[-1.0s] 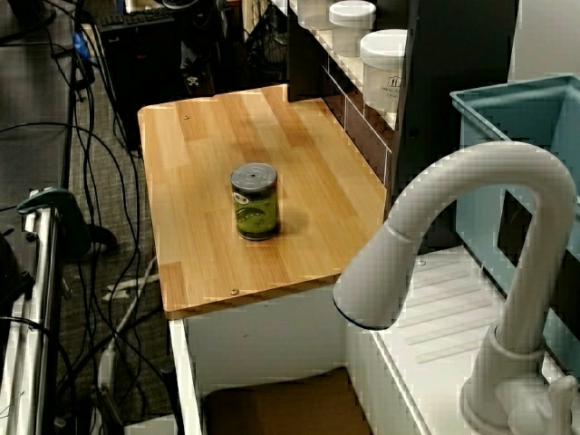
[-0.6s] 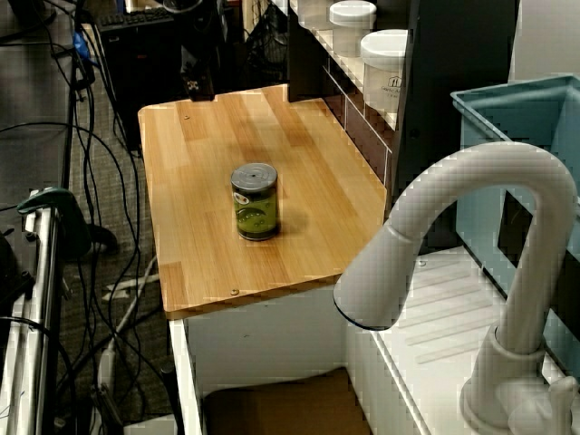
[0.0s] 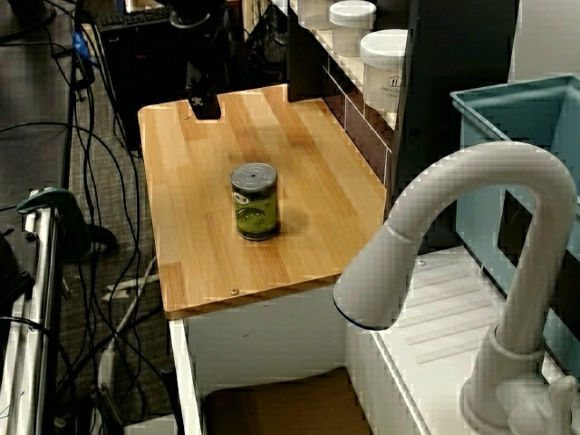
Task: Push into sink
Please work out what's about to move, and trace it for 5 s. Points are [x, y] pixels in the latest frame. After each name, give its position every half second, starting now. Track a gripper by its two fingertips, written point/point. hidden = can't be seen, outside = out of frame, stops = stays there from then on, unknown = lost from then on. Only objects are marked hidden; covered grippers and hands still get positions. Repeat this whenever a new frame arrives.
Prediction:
green tin can: [256, 201] [256, 201] [256, 201] [256, 201] [257, 203] [261, 208] [264, 212] [270, 220] [275, 228] [278, 231] [278, 232]
black robot gripper: [202, 118]/[214, 117] [219, 133]/[231, 132] [222, 139]/[234, 138] [226, 145]/[237, 144] [230, 156]/[241, 155] [235, 173]/[247, 172] [240, 191]/[252, 190] [245, 207]/[257, 206] [250, 203]/[262, 202] [256, 195]/[269, 193] [266, 194]/[279, 193]

